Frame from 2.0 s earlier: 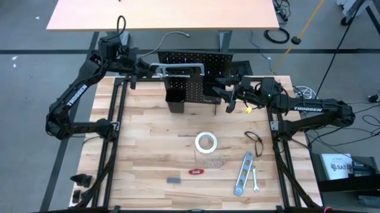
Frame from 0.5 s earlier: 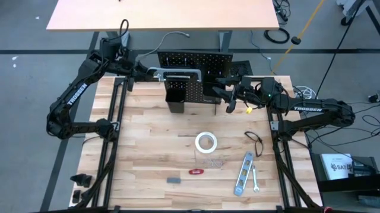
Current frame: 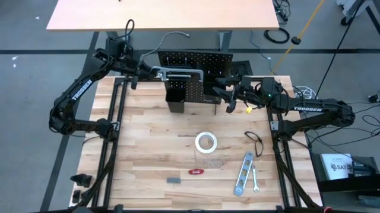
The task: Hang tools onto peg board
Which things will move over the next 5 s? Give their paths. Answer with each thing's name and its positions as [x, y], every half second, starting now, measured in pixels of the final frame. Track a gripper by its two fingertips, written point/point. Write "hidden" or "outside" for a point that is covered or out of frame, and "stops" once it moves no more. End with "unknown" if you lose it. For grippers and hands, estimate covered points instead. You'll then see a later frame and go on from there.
robot's left gripper: [157, 73]/[156, 75] [158, 70]/[157, 72] [158, 71]/[158, 74] [157, 68]/[157, 74] [157, 68]/[157, 73] [156, 67]/[157, 73] [154, 67]/[155, 73] [147, 66]/[148, 73] [139, 80]/[139, 87] [137, 96]/[136, 103] [149, 107]/[147, 113]
robot's right gripper: [213, 87]/[215, 80] [213, 87]/[215, 80] [212, 87]/[215, 80] [212, 88]/[215, 80] [212, 88]/[215, 80] [212, 88]/[215, 81] [212, 88]/[215, 81] [212, 88]/[215, 80] [211, 95]/[212, 88] [215, 124]/[213, 116] [219, 113]/[223, 107]

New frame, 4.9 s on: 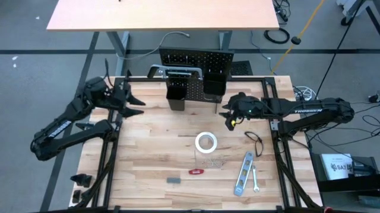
robot's left gripper: [147, 105]/[145, 112] [151, 111]/[150, 117] [151, 110]/[150, 117] [151, 110]/[150, 117] [151, 110]/[150, 117] [151, 110]/[150, 117] [151, 111]/[150, 118] [156, 119]/[153, 126] [158, 123]/[156, 130] [164, 122]/[163, 129] [170, 125]/[169, 132]
robot's right gripper: [219, 114]/[222, 108] [224, 106]/[225, 105] [221, 105]/[221, 105] [222, 98]/[222, 98] [223, 93]/[223, 93] [224, 88]/[224, 88] [221, 95]/[221, 95] [213, 113]/[213, 113] [213, 131]/[213, 131] [212, 147]/[212, 147] [211, 155]/[211, 152]

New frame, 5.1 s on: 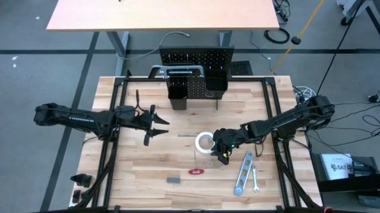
metal wire clip: [208, 162] hidden hidden hidden hidden hidden hidden hidden [205, 118] [212, 89] [215, 82]
robot's right gripper: [211, 155]/[211, 151] [205, 151]/[207, 145] [204, 159]/[205, 151] [205, 165]/[205, 157] [203, 166]/[203, 160] [201, 166]/[201, 162] [201, 164]/[201, 163] [197, 151]/[197, 151] [208, 112]/[208, 112] [215, 75]/[215, 75] [215, 74]/[215, 74]

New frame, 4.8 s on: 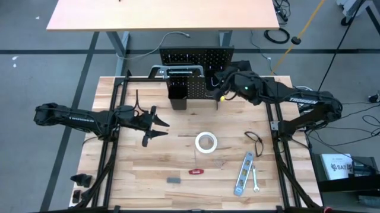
metal wire clip: [220, 163] [220, 163] [220, 163] [220, 163] [220, 163] [220, 163] [220, 163] [220, 163] [220, 163] [219, 156] [218, 150]
robot's left gripper: [170, 127]/[168, 134] [170, 127]/[168, 134] [170, 127]/[168, 135] [187, 140]/[184, 148] [207, 154]/[204, 161] [218, 155]/[215, 162] [222, 154]/[220, 161] [222, 154]/[220, 160] [222, 156]/[221, 158] [222, 157]/[222, 157] [222, 154]/[222, 154]
robot's right gripper: [215, 73]/[215, 73] [215, 74]/[216, 73] [215, 74]/[216, 73] [217, 84]/[219, 82] [219, 106]/[221, 101] [221, 125]/[223, 121] [221, 130]/[223, 126] [222, 130]/[224, 125] [222, 130]/[224, 125] [222, 130]/[224, 125] [225, 127]/[227, 122]

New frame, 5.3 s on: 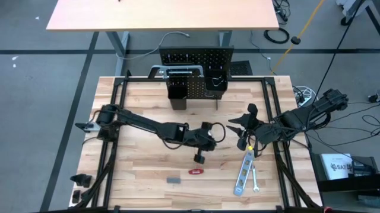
metal wire clip: [218, 146] [211, 125] [210, 122] [213, 124] [212, 123] [212, 122] [211, 122] [214, 103] [217, 83] [215, 79] [216, 79]
robot's left gripper: [216, 144]/[216, 144] [207, 124]/[207, 124] [207, 121]/[207, 121] [209, 123]/[209, 123] [209, 123]/[209, 123] [208, 122]/[208, 126] [198, 116]/[199, 124] [187, 116]/[189, 123] [189, 123]/[190, 131] stops
robot's right gripper: [227, 126]/[228, 122] [219, 134]/[221, 129] [213, 134]/[217, 124] [210, 131]/[214, 123] [210, 127]/[212, 123] [210, 126]/[210, 126] [213, 122]/[214, 122] [221, 102]/[221, 102] [221, 82]/[222, 82] [218, 77]/[218, 77] [218, 77]/[219, 77]

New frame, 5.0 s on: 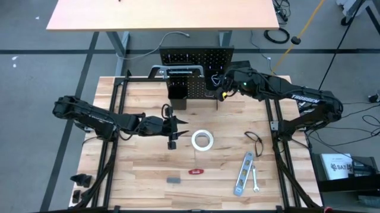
robot's left gripper: [188, 123]/[189, 130] [188, 123]/[189, 130] [188, 123]/[189, 131] [187, 128]/[187, 136] [184, 137]/[184, 144] [172, 138]/[173, 145] [168, 163]/[165, 170] [169, 172]/[166, 179] [170, 172]/[166, 182] stops
robot's right gripper: [218, 77]/[219, 77] [218, 77]/[219, 75] [218, 78]/[221, 75] [218, 95]/[220, 91] [216, 126]/[218, 121] [215, 142]/[217, 137] [212, 145]/[213, 141] stops

